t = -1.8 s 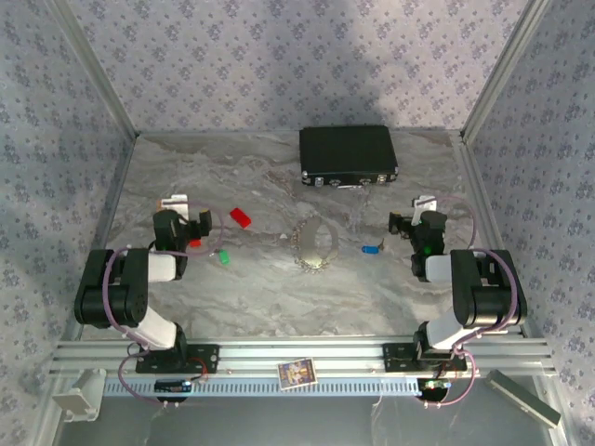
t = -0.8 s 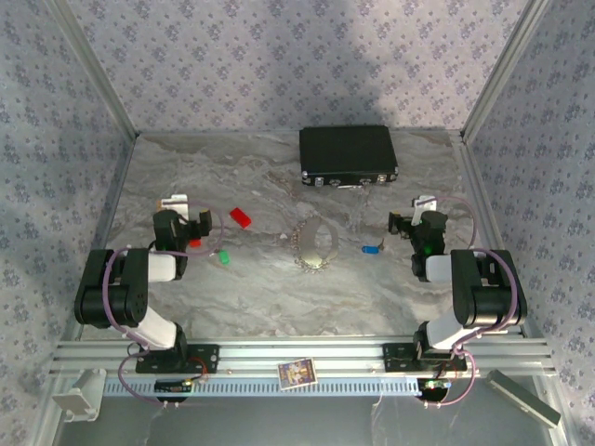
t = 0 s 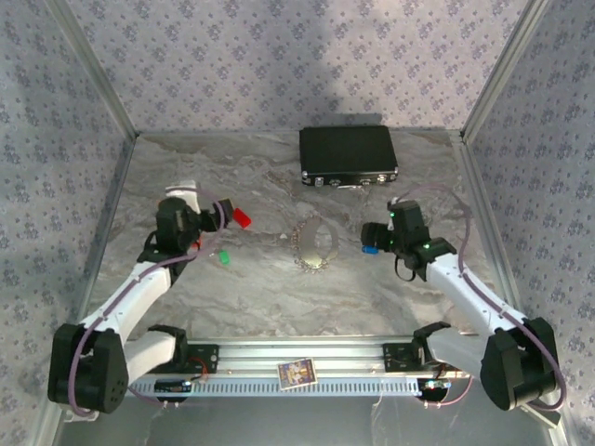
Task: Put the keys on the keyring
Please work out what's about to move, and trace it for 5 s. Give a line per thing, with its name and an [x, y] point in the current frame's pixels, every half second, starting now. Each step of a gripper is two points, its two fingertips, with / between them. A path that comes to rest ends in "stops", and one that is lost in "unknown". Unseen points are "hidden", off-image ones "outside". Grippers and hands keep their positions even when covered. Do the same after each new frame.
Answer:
oval metal keyring plate: [315, 243] [315, 243] [315, 243] [315, 243] [315, 243] [316, 243] [318, 259] [315, 264] stops
robot's left gripper: [198, 204]/[226, 201] [241, 240]/[267, 240] [248, 247]/[274, 245] [248, 247]/[274, 245] [248, 249]/[274, 246] [248, 247]/[273, 245] [241, 244]/[267, 242] [235, 241]/[261, 236] stops
robot's right gripper: [368, 231]/[393, 235] [338, 274]/[359, 273] [320, 260]/[330, 257] [325, 262]/[333, 259] [322, 257]/[328, 255] [327, 258]/[328, 258] [330, 270]/[330, 270] [323, 283]/[323, 283] stops

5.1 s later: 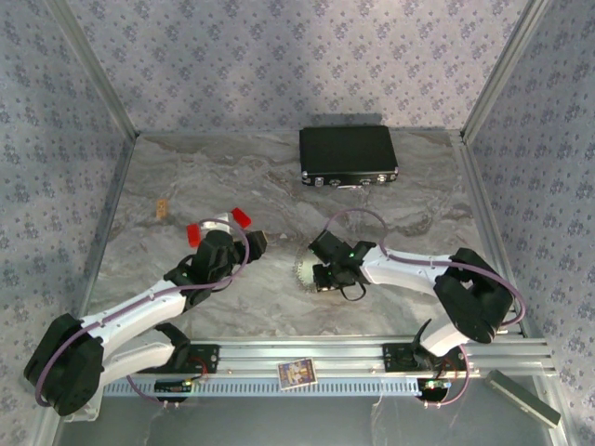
oval metal keyring plate: [316, 267] [318, 266] [314, 253] [310, 240] [302, 240] [296, 255] [296, 266] [296, 272] [296, 278] [294, 275] [290, 278]
robot's left gripper: [235, 241]/[260, 235] [235, 241]/[260, 234] [233, 238]/[258, 233] [231, 210]/[258, 217] [236, 189]/[257, 202] [270, 217]/[278, 232] [283, 239]/[287, 255] [288, 251]/[291, 265] [291, 259]/[292, 271] [291, 264]/[292, 274] [291, 267]/[292, 275]
robot's right gripper: [321, 282]/[324, 282] [322, 284]/[325, 284] [327, 280]/[327, 280] [322, 234]/[322, 234] [309, 226]/[309, 225] [299, 241]/[299, 241] [297, 257]/[297, 256] [297, 267]/[297, 267] [295, 270]/[295, 270] [295, 268]/[295, 268] [291, 270]/[291, 270]

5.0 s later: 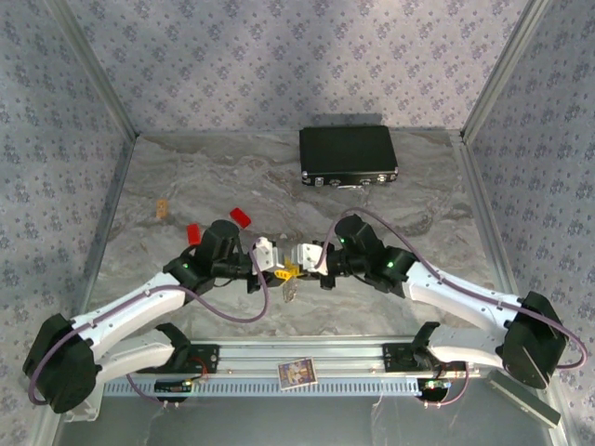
robot's left gripper: [291, 267]/[292, 275] [290, 274]/[290, 274] [291, 273]/[291, 273] [293, 273]/[293, 274] [294, 276]/[294, 276] [293, 283]/[293, 283] [293, 281]/[293, 281] [293, 278]/[293, 278] stops
robot's right gripper: [291, 271]/[291, 270] [293, 274]/[293, 259] [321, 269]/[328, 252] [318, 288]/[325, 273] [313, 290]/[317, 270] [306, 295]/[304, 274] [306, 303]/[304, 284] [304, 316]/[301, 296] [306, 295]/[307, 278] [297, 283]/[298, 278] [298, 282]/[298, 281]

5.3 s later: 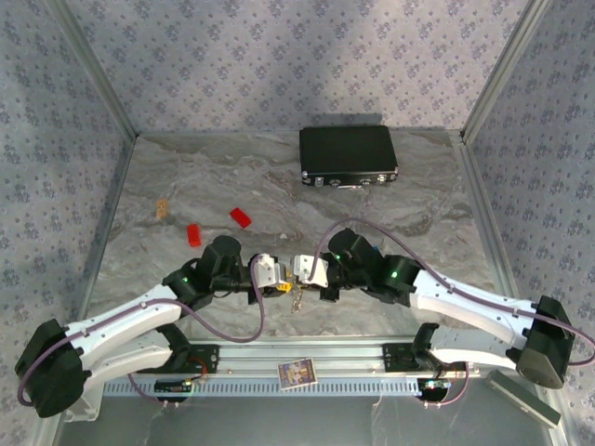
oval metal keyring plate: [297, 288] [294, 288] [294, 289] [295, 290] [295, 289] [295, 288] [295, 277] [299, 251] [299, 256] [298, 263] [295, 273]
robot's left gripper: [291, 277]/[292, 285] [292, 279]/[293, 286] [293, 283]/[293, 283] [294, 281]/[294, 281] [294, 280]/[294, 280] [294, 278]/[294, 281] [292, 273]/[292, 273] [295, 243]/[295, 243] [295, 235]/[295, 235] [295, 240]/[295, 240] [294, 257]/[294, 257]
robot's right gripper: [298, 281]/[298, 280] [296, 282]/[296, 282] [296, 285]/[296, 275] [304, 283]/[305, 274] [298, 280]/[298, 279] [297, 281]/[297, 280] [308, 280]/[309, 271] [289, 298]/[290, 292] [281, 278]/[283, 272] [298, 270]/[302, 262] [299, 264]/[303, 256]

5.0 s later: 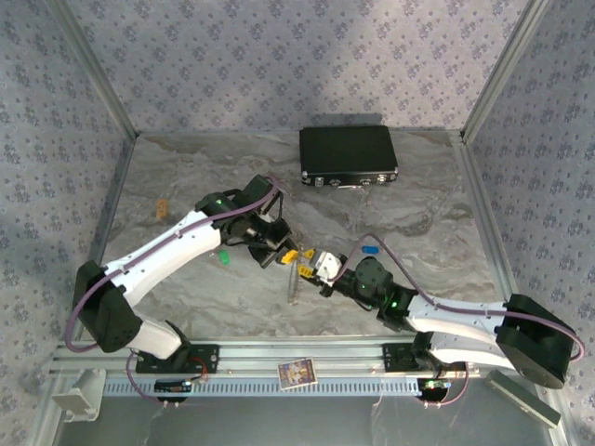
oval metal keyring plate: [295, 273] [297, 272] [299, 271] [301, 271] [307, 271] [302, 275] [301, 280] stops
robot's left gripper: [295, 258]/[295, 257] [298, 259]/[298, 259] [298, 260]/[301, 257] [270, 224]/[281, 213] [270, 236]/[276, 244] [292, 252]/[294, 262] [298, 261]/[298, 269] stops
robot's right gripper: [298, 264]/[303, 256] [297, 262]/[301, 255] [299, 257]/[299, 257] [304, 256]/[305, 256] [311, 259]/[311, 258] [305, 262]/[305, 262] [302, 266]/[302, 266] stops

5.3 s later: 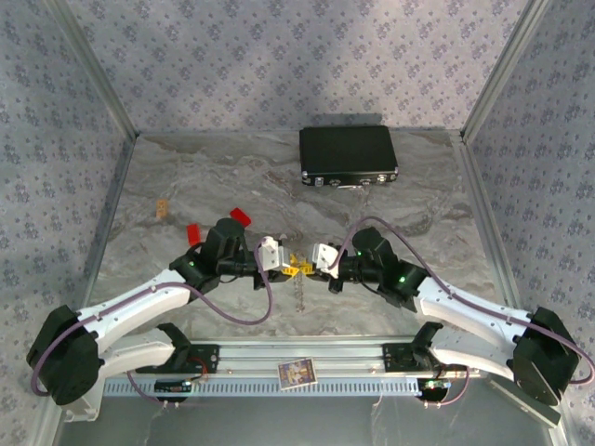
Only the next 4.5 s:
key with blue tag: hidden hidden hidden hidden hidden [373, 249] [373, 249] [373, 249] [373, 249] [360, 254]
robot's left gripper: [298, 265]/[298, 270] [298, 266]/[298, 269] [296, 267]/[296, 267] [292, 262]/[292, 262] [289, 258]/[289, 258] [291, 260]/[291, 260] stops
robot's right gripper: [301, 268]/[301, 268] [300, 269]/[300, 269] [306, 272]/[308, 260] [334, 250]/[344, 244] [372, 249]/[385, 251] [379, 246]/[389, 251] [378, 244]/[385, 248] [380, 246]/[385, 249] [382, 250]/[382, 250] [367, 249]/[367, 249]

